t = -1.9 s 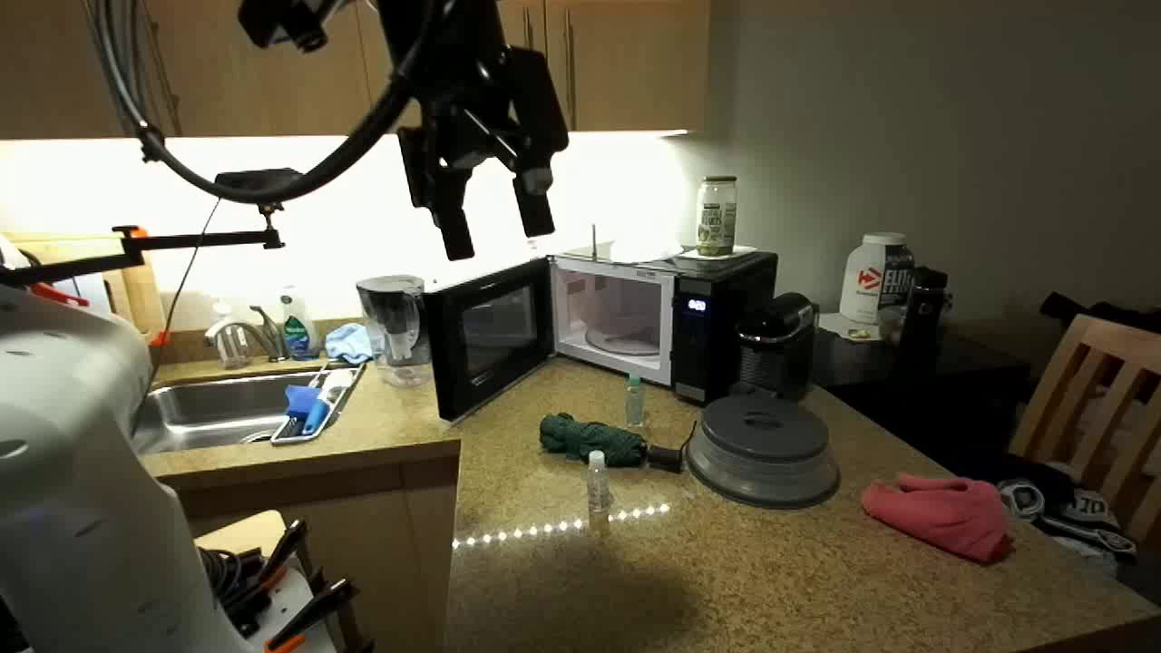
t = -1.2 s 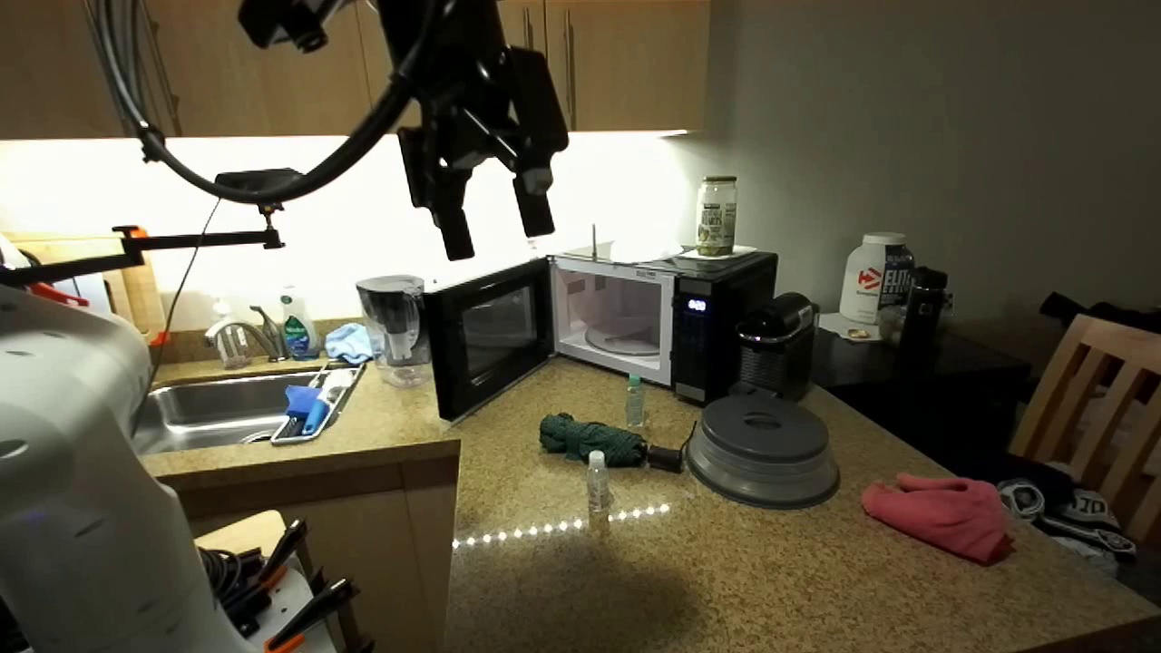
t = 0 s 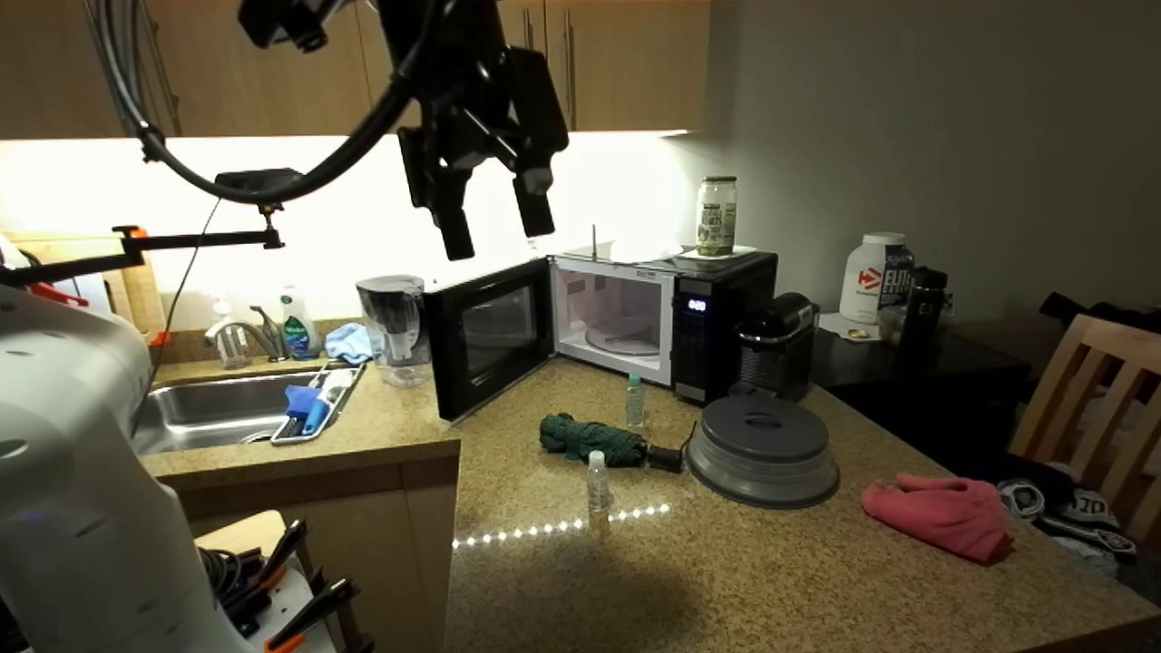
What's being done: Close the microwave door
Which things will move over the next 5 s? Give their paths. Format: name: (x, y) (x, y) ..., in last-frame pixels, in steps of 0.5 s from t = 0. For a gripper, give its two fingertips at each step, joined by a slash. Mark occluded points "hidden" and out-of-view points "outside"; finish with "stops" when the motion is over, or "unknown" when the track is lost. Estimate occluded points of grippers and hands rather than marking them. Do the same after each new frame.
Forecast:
gripper: (538, 235)/(467, 258) (538, 235)/(467, 258) (538, 235)/(467, 258) (538, 235)/(467, 258) (527, 233)/(457, 255) (485, 226)/(418, 240) (481, 264)/(412, 272) (464, 274)/(395, 285) (465, 267)/(403, 279) (468, 272)/(412, 287) (474, 279)/(420, 295)

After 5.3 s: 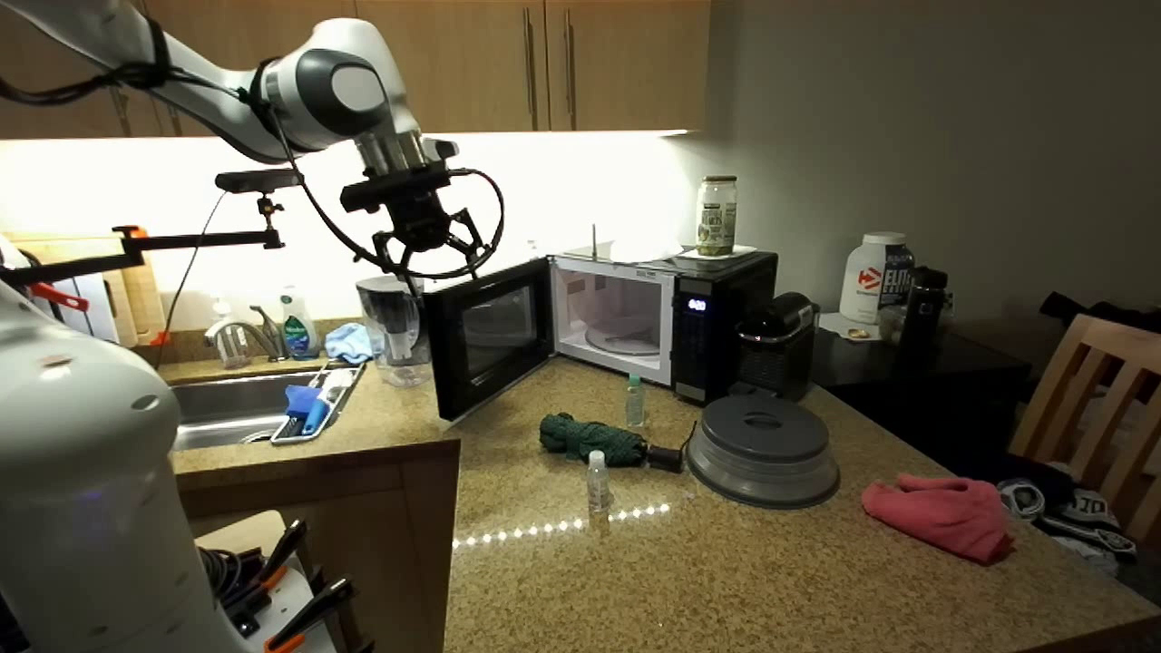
black microwave door: (493, 334) (493, 334) (493, 334) (493, 334) (493, 334) (494, 334) (497, 335) (501, 336) (522, 338) (555, 338) (587, 332)
gripper: (474, 279)/(420, 294) (470, 280)/(416, 295) (405, 282)/(353, 295) (391, 283)/(341, 294) (389, 285)/(341, 293) (396, 299)/(349, 306) (411, 312)/(365, 318) (435, 313)/(390, 323) (472, 317)/(428, 328) (552, 311)/(510, 325) (585, 291)/(545, 307)

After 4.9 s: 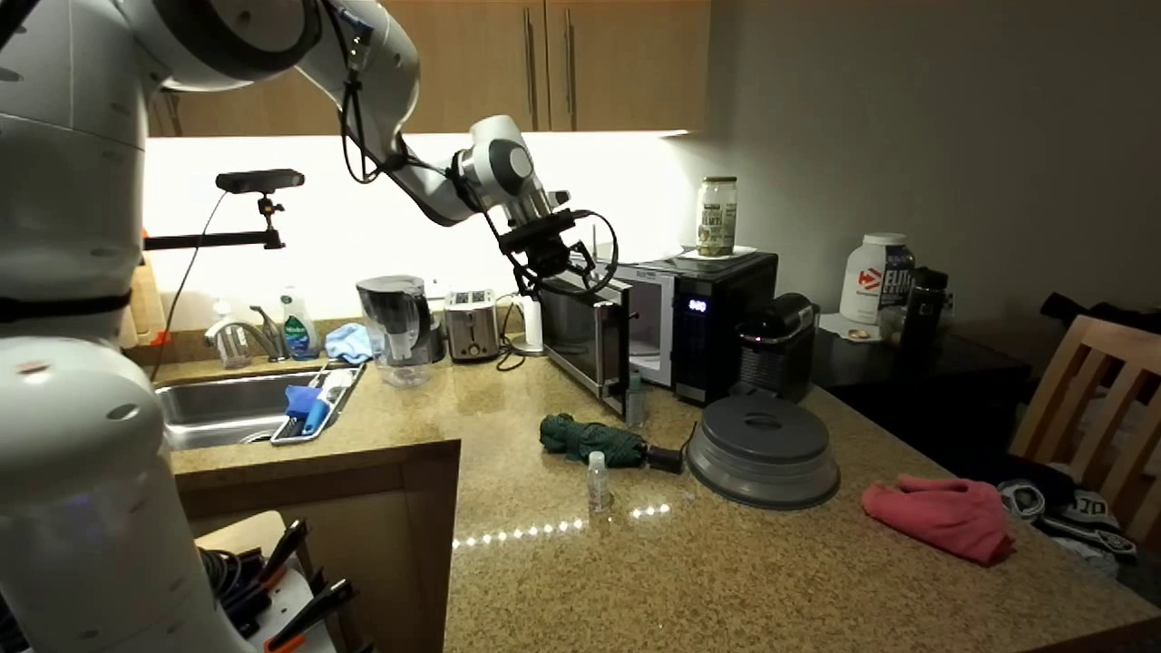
gripper: (589, 294)/(548, 310) (556, 293)/(516, 307) (516, 310)/(474, 320) (499, 334)/(455, 339) (499, 368)/(455, 371) (532, 355)/(491, 359) (562, 337)/(523, 346) (589, 330)/(552, 340) (594, 328)/(556, 339) (594, 328)/(557, 339) (618, 330)/(581, 340)

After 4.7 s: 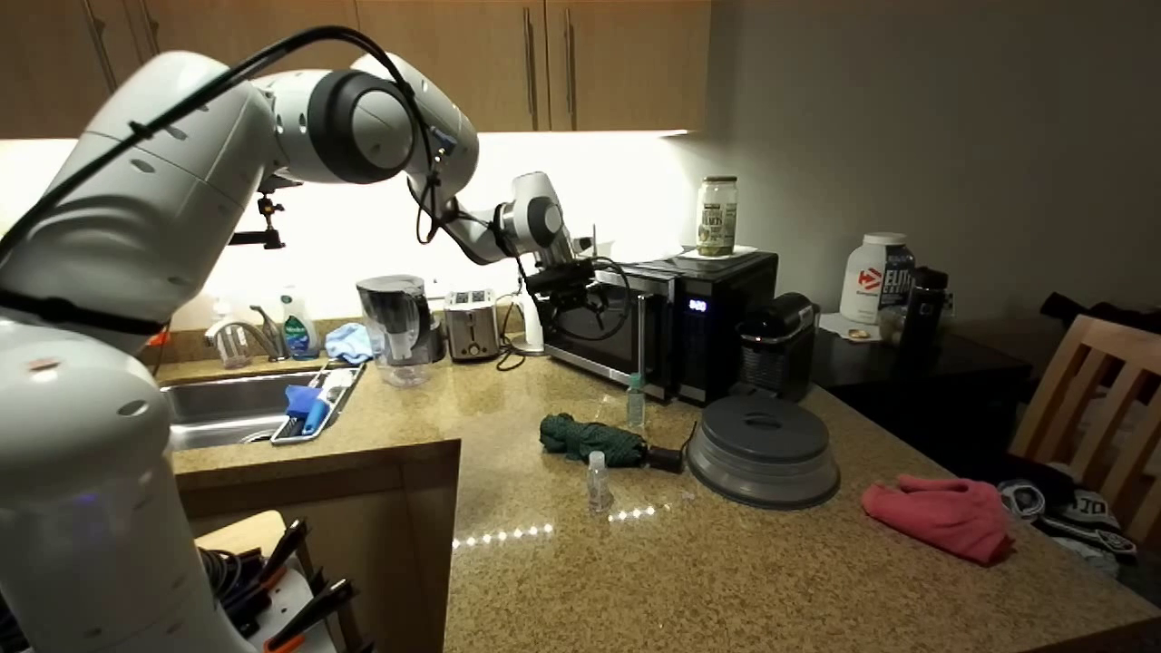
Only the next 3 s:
gripper: (601, 328)/(564, 339) (633, 327)/(597, 338) (642, 317)/(607, 328) (646, 314)/(611, 326) (646, 299)/(608, 310) (600, 289)/(563, 299) (552, 297)/(516, 306)

